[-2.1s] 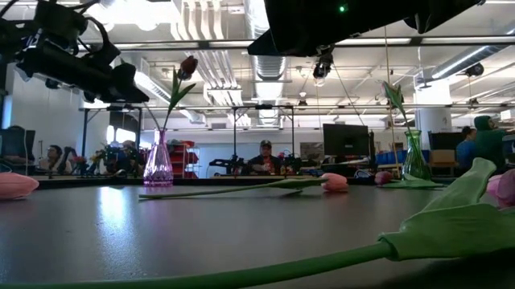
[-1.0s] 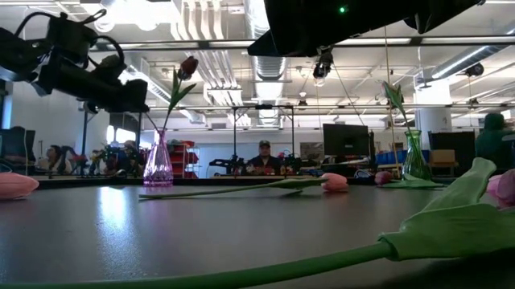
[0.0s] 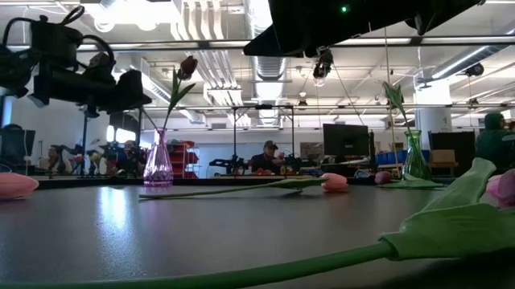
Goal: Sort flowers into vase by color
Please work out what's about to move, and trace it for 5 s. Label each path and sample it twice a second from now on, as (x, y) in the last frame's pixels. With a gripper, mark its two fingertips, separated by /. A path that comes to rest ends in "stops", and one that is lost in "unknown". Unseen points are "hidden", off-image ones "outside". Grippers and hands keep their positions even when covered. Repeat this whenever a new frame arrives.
dark red tulip: (147, 116) (150, 118) (153, 119) (153, 120) (150, 120) (153, 120) (156, 120) stops
dark red tulip: (173, 106) (173, 106) (174, 106) (171, 105) (160, 101) (167, 104) (174, 108) stops
left gripper: (152, 100)/(135, 101) (161, 104)/(146, 106) (170, 108)/(157, 111) (167, 118)/(159, 119) (161, 116)/(155, 116) (159, 110)/(152, 110) (156, 104)/(149, 104) (160, 98)/(148, 97) (162, 93)/(152, 93) (162, 99)/(153, 100) (162, 107)/(154, 108)
right gripper: (243, 51)/(248, 49) (243, 51)/(248, 49) (243, 51)/(248, 49) (243, 51)/(248, 49) (241, 47)/(246, 45) (242, 49)/(247, 47) (242, 51)/(247, 48) (285, 74)/(291, 72) (384, 109)/(389, 108) (477, 140)/(479, 140) (513, 174)/(513, 174)

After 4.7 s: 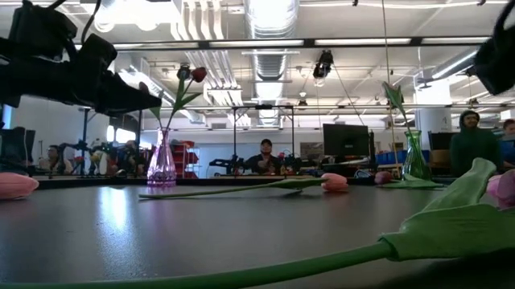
pink tulip: (505, 188) (498, 181) (394, 74) (400, 52) (415, 44) (415, 47) (392, 66) (389, 52) (420, 44) (421, 54) (423, 68)
left gripper: (162, 102)/(154, 103) (163, 110)/(155, 110) (164, 104)/(156, 104) (165, 105)/(157, 106) (166, 105)/(158, 105) (166, 106)/(158, 107) (166, 110)/(158, 111) stops
right gripper: (513, 153)/(513, 153) (507, 179)/(507, 179) (383, 71)/(390, 69) (382, 29)/(394, 26) (389, 29)/(405, 23) (388, 36)/(401, 30) (375, 50)/(382, 48) (384, 29)/(391, 28) (418, 13)/(427, 12) (417, 23)/(427, 22) (415, 36)/(426, 35)

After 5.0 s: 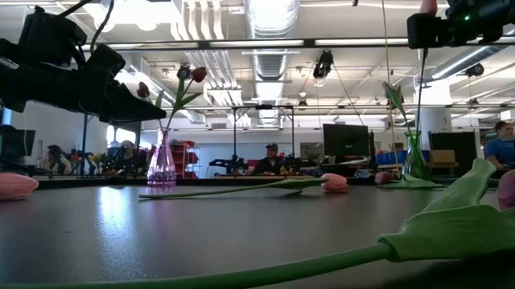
dark red tulip: (386, 245) (386, 245) (386, 245) (386, 245) (386, 245) (386, 245) (386, 245) (396, 253) (404, 262) (365, 211) (270, 126)
pink tulip: (423, 68) (424, 77) (425, 86) (426, 95) (426, 95) (426, 95) (426, 95) (426, 95) hidden (426, 95) (426, 95)
left gripper: (167, 114)/(159, 115) (167, 114)/(159, 115) (167, 114)/(159, 115) (167, 114)/(159, 115) (170, 114)/(161, 115) (208, 127)/(196, 107) (281, 135)/(240, 112) (392, 173)/(363, 166) (461, 236)/(501, 226) (411, 198)/(432, 190) (304, 113)/(316, 102)
right gripper: (415, 36)/(426, 35) (407, 29)/(413, 24) (399, 21)/(400, 13) (391, 14)/(387, 2) (353, 16)/(359, 13) (350, 15)/(356, 12) (351, 15)/(358, 13) (351, 17)/(357, 14) outside (353, 14)/(360, 11) (354, 14)/(360, 11)

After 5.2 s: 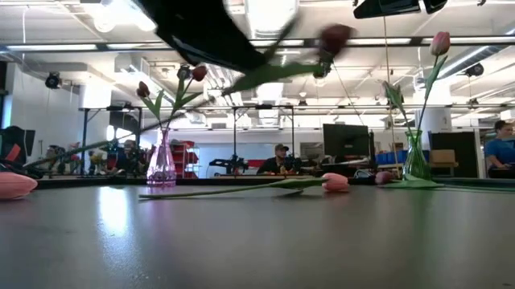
dark red tulip: (221, 92) (166, 38) (153, 21) (160, 33) (168, 52) (170, 65) (170, 78) (167, 91) (166, 98) (162, 107) (162, 113)
left gripper: (256, 74)/(266, 62) (175, 17)/(184, 13) (151, 0)/(160, 0) (157, 13)/(163, 12) (165, 33)/(170, 31) (169, 47)/(174, 46) (169, 62)/(174, 61) (165, 78)/(169, 77) (163, 81)/(167, 80) (157, 91)/(162, 90) (156, 85)/(154, 87)

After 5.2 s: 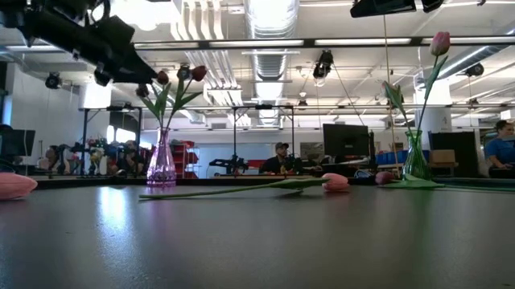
pink tulip: (8, 186) (8, 186) (8, 186) (8, 186) (3, 185) (20, 162) (127, 68) (202, 55) (233, 52) (233, 52) (284, 48)
left gripper: (158, 76)/(151, 82) (140, 73)/(112, 73) (77, 102)/(52, 90) (0, 153)/(0, 144) (0, 189)/(0, 186) (4, 171)/(0, 167) (158, 35)/(156, 31) (205, 0)/(211, 0) (222, 0)/(229, 0) (222, 0)/(229, 0) (212, 9)/(212, 3)
right gripper: (351, 14)/(357, 11) (351, 14)/(357, 11) (351, 13)/(357, 11) (350, 13)/(356, 10) (349, 13)/(356, 10) (350, 13)/(356, 10) (337, 20)/(343, 16) (296, 26)/(296, 17) (249, 20)/(240, 6) (216, 14)/(207, 3) (267, 10)/(265, 2)

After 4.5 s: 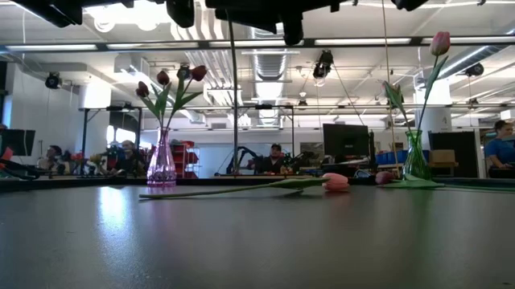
pink tulip: (426, 95) (426, 95) (426, 95) (426, 95) (426, 97) (426, 98) (421, 101) (416, 103) stops
pink tulip: (233, 52) (284, 48) (336, 44) (379, 43) (388, 56) (398, 70) (398, 74) (395, 75) (396, 75) (394, 79) (400, 88)
pale tulip with green leaves: (403, 117) (403, 117) (403, 117) (403, 117) (403, 117) (403, 117) (401, 118) (399, 120) (396, 120) stops
green glass vase: (415, 160) (415, 160) (415, 160) (415, 160) (415, 160) (415, 160) (412, 160) (408, 161) (406, 161) stops
left gripper: (222, 0)/(229, 0) (212, 9)/(212, 3) (201, 18)/(196, 6) (193, 26)/(183, 8) stops
right gripper: (216, 14)/(207, 3) (267, 10)/(265, 2) (318, 6)/(324, 1) (361, 7)/(373, 4) (369, 24)/(382, 22) (377, 42)/(391, 41) (376, 49)/(391, 47) (373, 53)/(389, 51) (372, 55)/(389, 51) (371, 57)/(387, 54) (373, 66)/(391, 62)

